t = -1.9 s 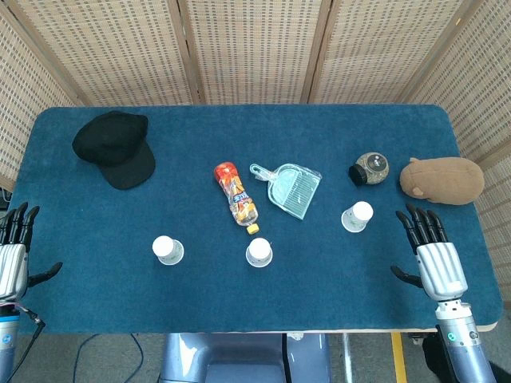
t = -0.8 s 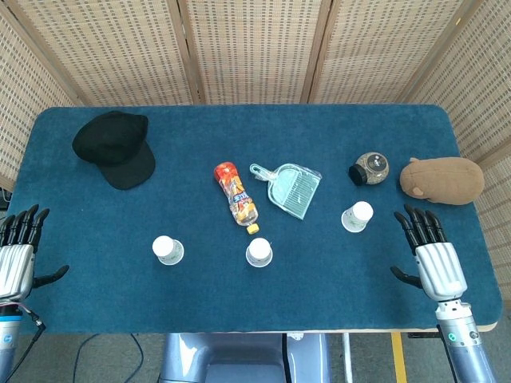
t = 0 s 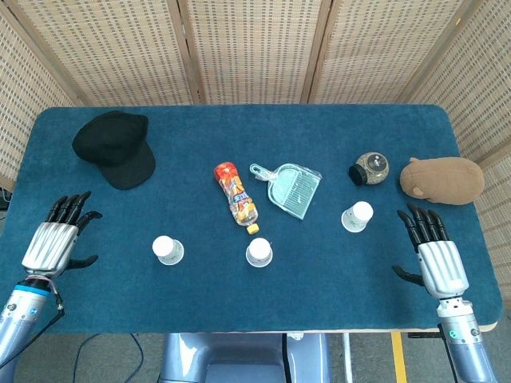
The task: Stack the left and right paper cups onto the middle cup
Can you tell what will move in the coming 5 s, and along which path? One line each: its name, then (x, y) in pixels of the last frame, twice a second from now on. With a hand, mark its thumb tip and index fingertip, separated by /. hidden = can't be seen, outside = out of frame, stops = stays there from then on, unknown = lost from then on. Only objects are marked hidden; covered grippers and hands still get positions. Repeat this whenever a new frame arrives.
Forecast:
white paper cup: (168, 250) (168, 250) (168, 250) (168, 250) (168, 248) (194, 231) (232, 233) (248, 244) (254, 248) stops
left robot hand: (97, 257)/(101, 215) (129, 254)/(141, 217) (148, 260)/(164, 223) (158, 263)/(172, 231) (159, 259)/(170, 231) (183, 243)/(194, 215) (219, 245)/(233, 214) (234, 254)/(253, 217) (225, 248)/(240, 206) (199, 244)/(217, 214) (201, 247)/(224, 229)
right robot hand: (394, 266)/(398, 211) (396, 266)/(403, 209) (400, 264)/(410, 207) (402, 263)/(414, 206) (403, 263)/(416, 205) (408, 260)/(423, 202) (414, 257)/(432, 199) stops

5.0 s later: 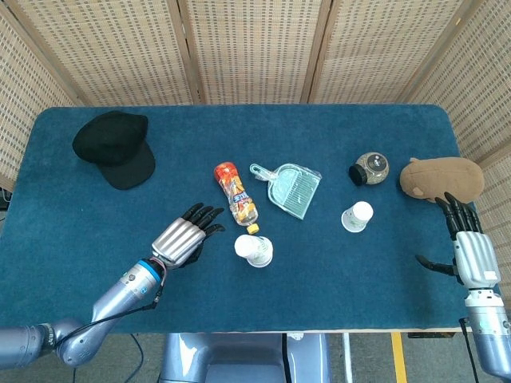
white paper cup: (357, 217) (357, 217) (357, 217) (357, 217) (357, 217) (357, 217) (357, 217) (357, 217) (356, 217) (356, 217) (329, 216)
left robot hand: (201, 247)/(224, 229) (221, 253)/(244, 238) (233, 254)/(255, 238) (238, 253)/(260, 235) (200, 244)/(216, 199) (117, 250)/(111, 195) (101, 254)/(91, 200) (92, 256)/(79, 202) (93, 256)/(81, 201) (91, 256)/(79, 202) (84, 258)/(70, 204)
right robot hand: (416, 256)/(436, 199) (421, 254)/(443, 197) (422, 254)/(446, 196) (425, 253)/(448, 195) (423, 254)/(445, 195) (398, 251)/(410, 191) (369, 240)/(369, 193) (357, 230)/(351, 193) (362, 229)/(358, 197) (363, 227)/(360, 200) (338, 229)/(334, 201)

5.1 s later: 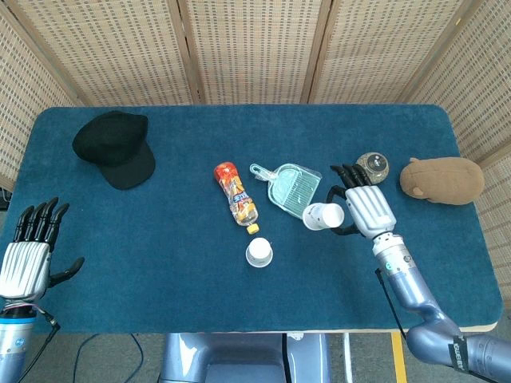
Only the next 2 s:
white paper cup: (323, 216) (283, 248) (279, 249) (270, 250) (260, 251)
right robot hand: (332, 229)/(328, 201) (296, 263)/(287, 233) (291, 262)/(281, 234) (280, 262)/(270, 236) (273, 259)/(259, 221)

